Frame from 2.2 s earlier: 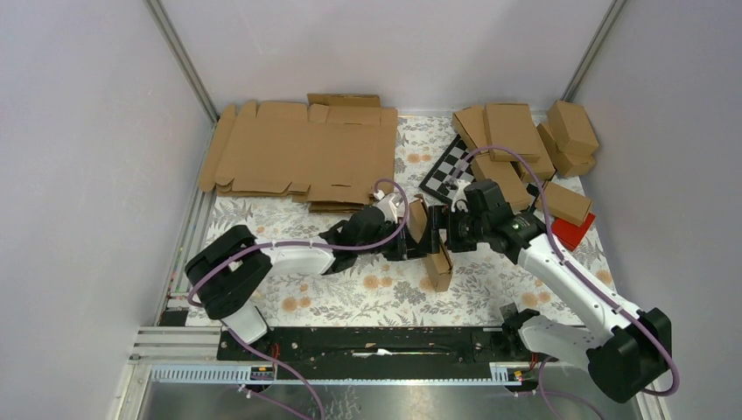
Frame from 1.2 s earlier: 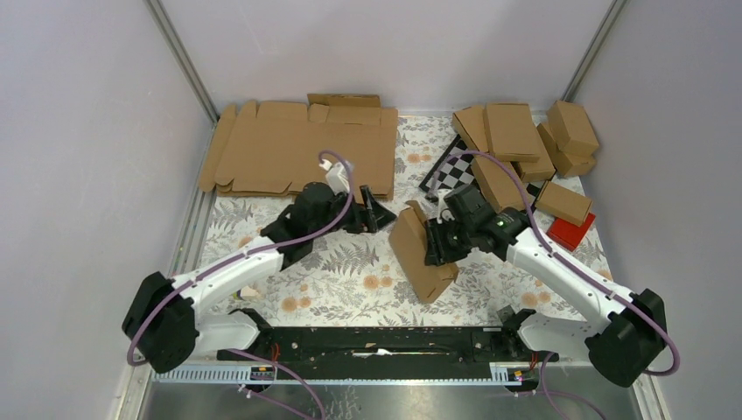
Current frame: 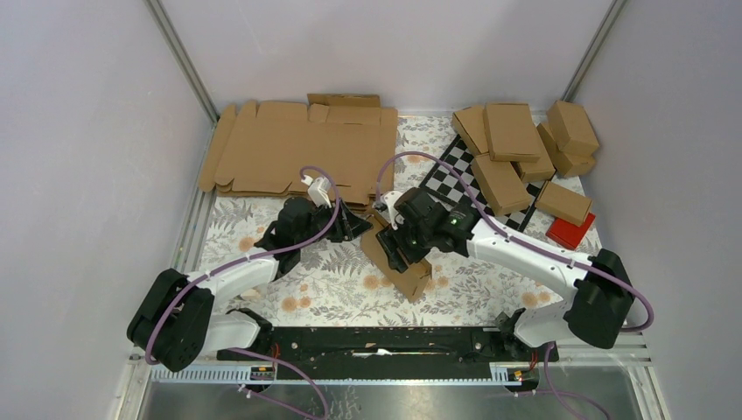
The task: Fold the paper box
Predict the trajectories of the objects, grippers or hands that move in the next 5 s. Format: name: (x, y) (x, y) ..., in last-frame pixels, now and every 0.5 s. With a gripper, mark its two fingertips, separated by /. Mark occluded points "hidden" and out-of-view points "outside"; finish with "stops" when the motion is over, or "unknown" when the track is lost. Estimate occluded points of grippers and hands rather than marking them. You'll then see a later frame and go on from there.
robot's right gripper: (390, 266)/(407, 251) (391, 262)/(400, 255) (391, 261)/(399, 253) (391, 261)/(400, 253) (391, 263)/(399, 255) (392, 259)/(403, 249) (392, 259)/(402, 250) (390, 260)/(408, 246) (399, 259)/(424, 244) (413, 259)/(440, 248) (436, 267)/(448, 264)

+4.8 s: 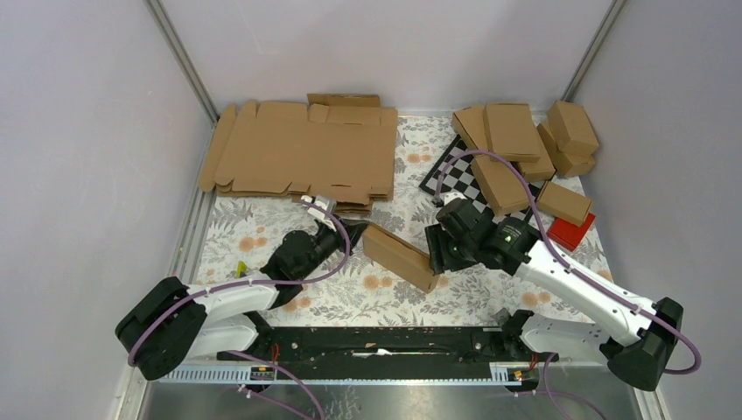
brown cardboard box: (400, 256) (401, 254) (402, 252) (403, 251) (404, 251) (405, 252) (407, 254) (409, 258) (407, 260) (384, 244) (384, 240)
robot's left gripper: (367, 222)/(367, 222) (366, 223)/(366, 223) (367, 225)/(367, 225) (365, 226)/(365, 226) (367, 228)/(367, 228) (370, 230)/(370, 230) (371, 231)/(371, 231) (373, 233)/(373, 233) (373, 232)/(373, 232) (346, 216)/(346, 216) (335, 220)/(358, 219)
robot's right gripper: (431, 265)/(450, 259) (435, 262)/(439, 262) (438, 258)/(441, 258) (444, 240)/(444, 240) (447, 238)/(447, 238) (435, 244)/(463, 243) (422, 260)/(447, 238) (422, 274)/(438, 247) (426, 267)/(432, 257) (398, 247)/(405, 237) (394, 243)/(400, 234)

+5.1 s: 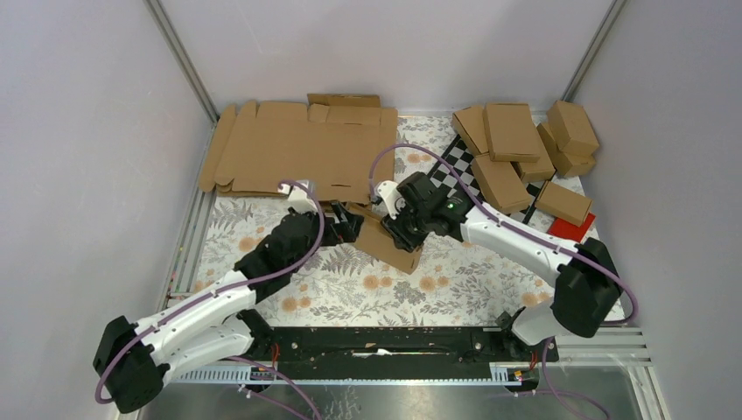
robot's left gripper: (334, 218)/(362, 215) (337, 216)/(358, 204) (346, 212)/(359, 204) (349, 204)/(353, 203) (346, 207)/(354, 207) (354, 206)/(354, 206) (356, 207)/(356, 207) (352, 210)/(352, 210) (348, 213)/(348, 213) (330, 217)/(351, 219) (339, 200)/(359, 197)

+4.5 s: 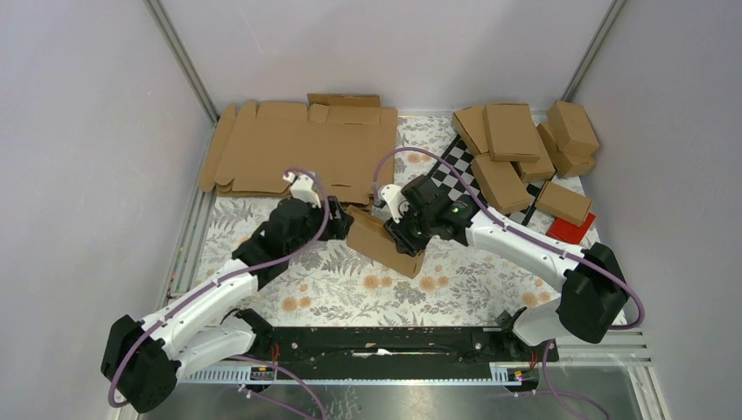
robot's left gripper: (329, 216)/(351, 217) (340, 201)/(359, 197) (345, 207)/(352, 206) (344, 210)/(353, 208) (344, 213)/(354, 210) (337, 207)/(355, 205) (349, 197)/(358, 197) (352, 203)/(356, 203) (352, 207)/(355, 207) stops
robot's right gripper: (399, 250)/(405, 241) (399, 250)/(405, 241) (399, 250)/(405, 241) (399, 250)/(405, 241) (399, 251)/(405, 241) (399, 251)/(405, 241) (399, 251)/(405, 241) (399, 251)/(405, 241) (399, 251)/(405, 241) (397, 257)/(413, 237) (401, 245)/(423, 227)

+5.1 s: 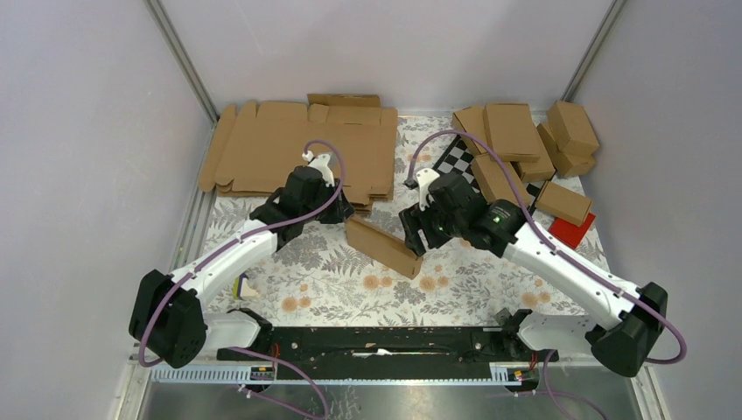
robot's left gripper: (350, 210)/(354, 210) (350, 211)/(354, 211) (350, 212)/(354, 212) (350, 212)/(353, 211) (352, 214)/(356, 214) (352, 216)/(356, 216) (352, 216)/(356, 216) (353, 217)/(364, 217) stops
robot's right gripper: (406, 244)/(428, 229) (414, 257)/(429, 252) (413, 252)/(419, 251) (413, 250)/(416, 250) (410, 255)/(424, 250) (416, 260)/(435, 253) (421, 260)/(441, 252) (424, 261)/(437, 257) (423, 257)/(429, 256) (416, 257)/(433, 254) (424, 260)/(436, 257)

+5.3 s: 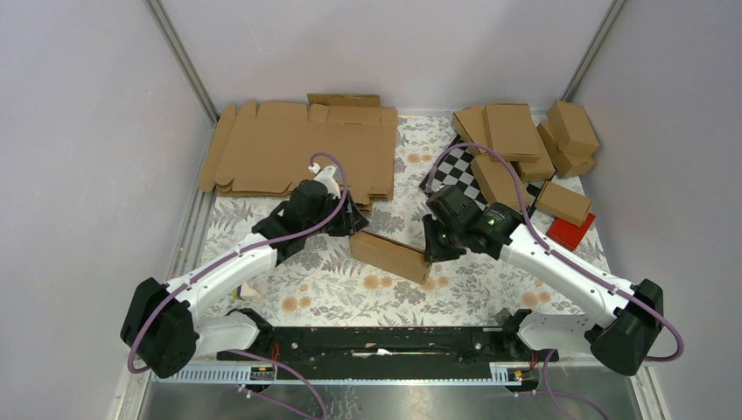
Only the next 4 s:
robot's right gripper: (425, 258)/(431, 257) (426, 258)/(428, 258) (428, 257)/(428, 257) (426, 260)/(426, 260) (427, 258)/(427, 258) (426, 257)/(427, 257) (416, 266)/(440, 257) stops

